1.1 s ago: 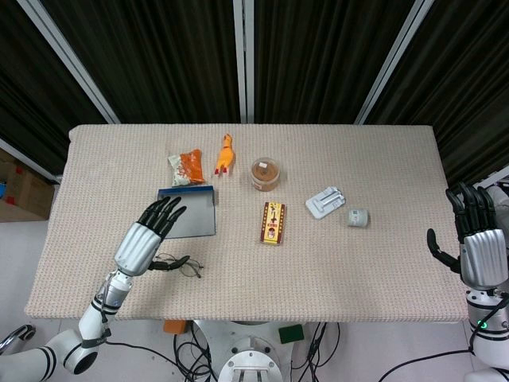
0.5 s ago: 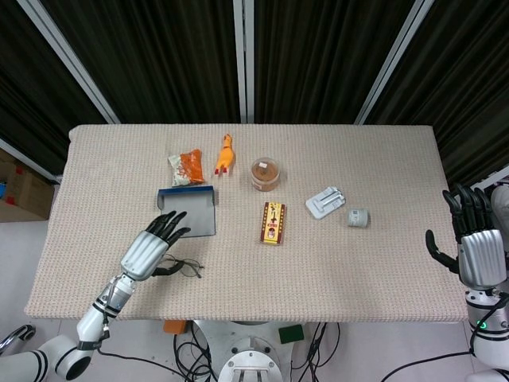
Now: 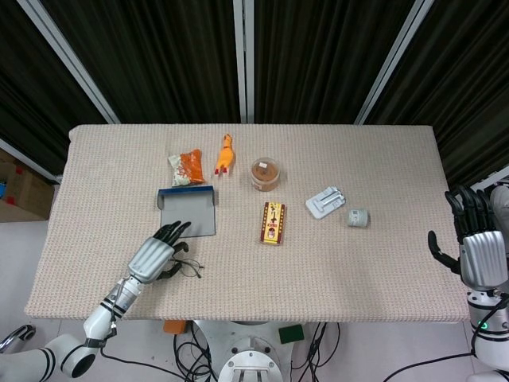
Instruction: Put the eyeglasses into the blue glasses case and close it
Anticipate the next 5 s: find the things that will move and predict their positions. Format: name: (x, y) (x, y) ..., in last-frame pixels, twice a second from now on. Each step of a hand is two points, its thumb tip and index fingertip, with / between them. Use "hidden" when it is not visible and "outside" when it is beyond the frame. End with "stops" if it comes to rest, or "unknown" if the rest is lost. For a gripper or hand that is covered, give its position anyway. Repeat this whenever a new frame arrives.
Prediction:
dark-framed eyeglasses: (179, 265) (179, 265) (178, 264) (177, 254) (181, 227) (184, 210) (184, 204) stops
left robot hand: (181, 263)/(187, 250) (178, 263)/(181, 257) (177, 261)/(180, 256) (177, 249)/(178, 245) (181, 223)/(181, 218) (183, 206)/(183, 201) (181, 200)/(181, 194) (181, 198)/(181, 192) (181, 200)/(182, 188) (183, 213)/(182, 195) (189, 239)/(181, 218)

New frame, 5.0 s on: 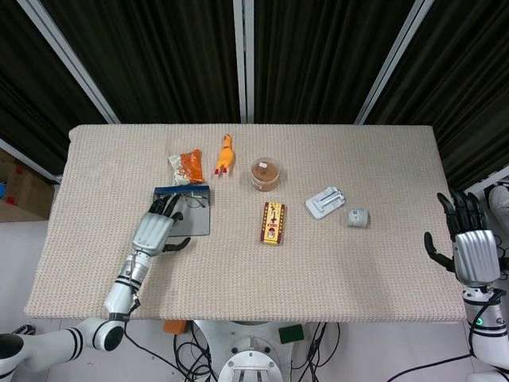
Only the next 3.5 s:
dark-framed eyeglasses: (184, 201) (184, 200) (183, 201) (183, 209) (183, 219) hidden hidden hidden
blue glasses case: (182, 211) (182, 211) (181, 209) (181, 211) (182, 218) stops
left robot hand: (189, 239)/(181, 218) (190, 239)/(184, 217) (184, 233)/(182, 215) (177, 221)/(179, 213) (171, 228)/(172, 219) (170, 227)/(172, 216) (175, 219)/(183, 194) (176, 216)/(187, 182)

